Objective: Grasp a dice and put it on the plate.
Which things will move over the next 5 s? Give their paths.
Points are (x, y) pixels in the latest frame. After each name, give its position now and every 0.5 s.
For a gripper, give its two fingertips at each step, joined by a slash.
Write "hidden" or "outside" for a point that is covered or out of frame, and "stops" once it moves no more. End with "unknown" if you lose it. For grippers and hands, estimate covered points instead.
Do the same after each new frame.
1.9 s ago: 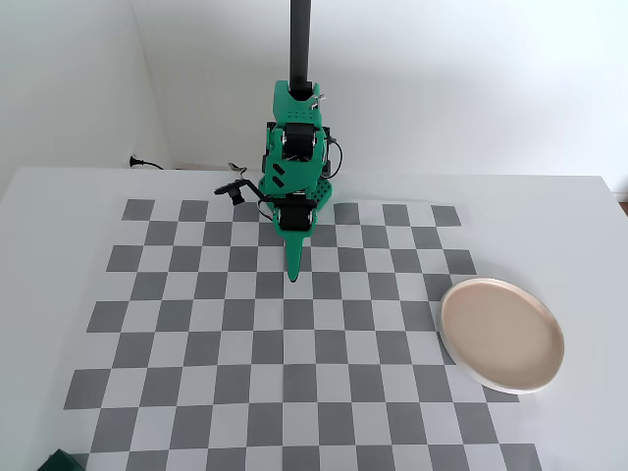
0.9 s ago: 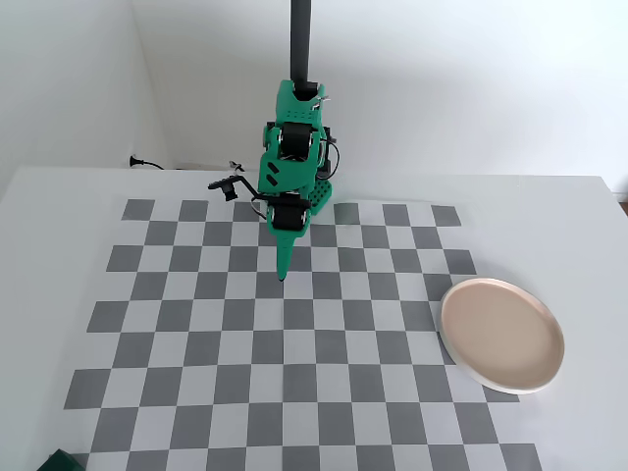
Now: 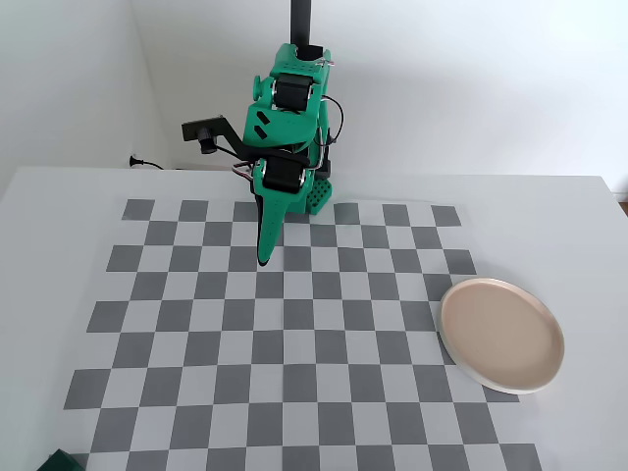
gripper: (263, 266)/(263, 266) (227, 310)/(227, 310) (216, 334)/(216, 334) (184, 357)/(185, 357) (111, 355)/(111, 355) (90, 369)/(131, 398) (58, 388)/(97, 423) (54, 407)/(92, 443) (47, 432)/(83, 469) (30, 458)/outside (34, 468)/outside

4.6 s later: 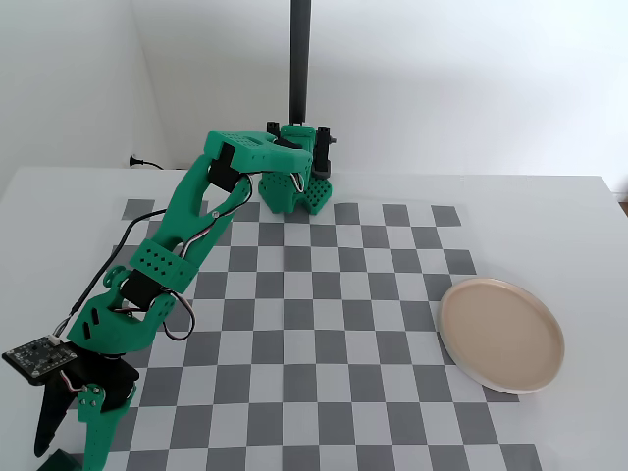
dark green cube dice: (61, 468) (61, 468) (61, 468) (60, 468) (52, 465) (62, 465) (64, 457) (130, 405) (242, 329) (363, 269) (464, 229)
gripper: (31, 462)/outside (35, 469)/outside (35, 469)/outside outside outside outside outside (71, 431)/(86, 450) (217, 350)/(240, 361) (353, 288)/(383, 290) (454, 255)/(482, 249)

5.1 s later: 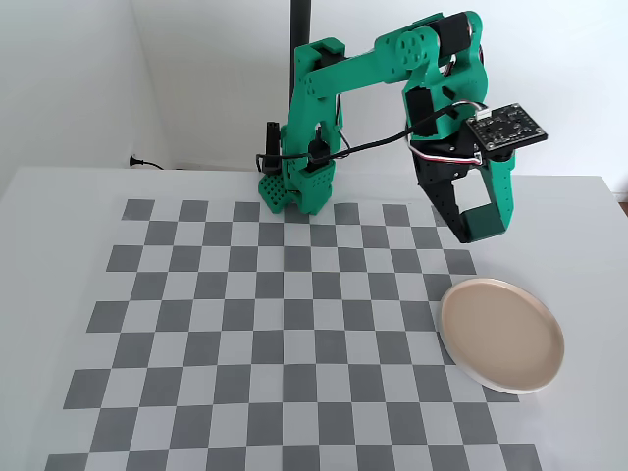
dark green cube dice: (483, 222) (534, 253) (519, 328) (517, 345) (521, 339) (533, 341) (545, 344) stops
gripper: (469, 246)/(497, 239) (519, 273)/(543, 264) (504, 341)/(527, 334) (504, 360)/(524, 352) (507, 355)/(543, 341) (511, 334)/(554, 317) (496, 262)/(497, 262) (435, 191)/(435, 191) (375, 196)/(375, 196) (322, 259)/(322, 259) (293, 281)/(293, 281)

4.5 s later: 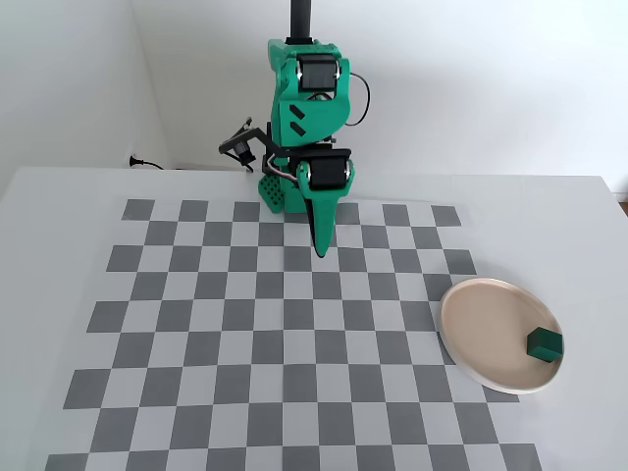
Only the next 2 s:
gripper: (322, 259)/(322, 259) (293, 281)/(293, 281) (296, 278)/(296, 278) (288, 283)/(288, 283) (287, 284)/(286, 285)

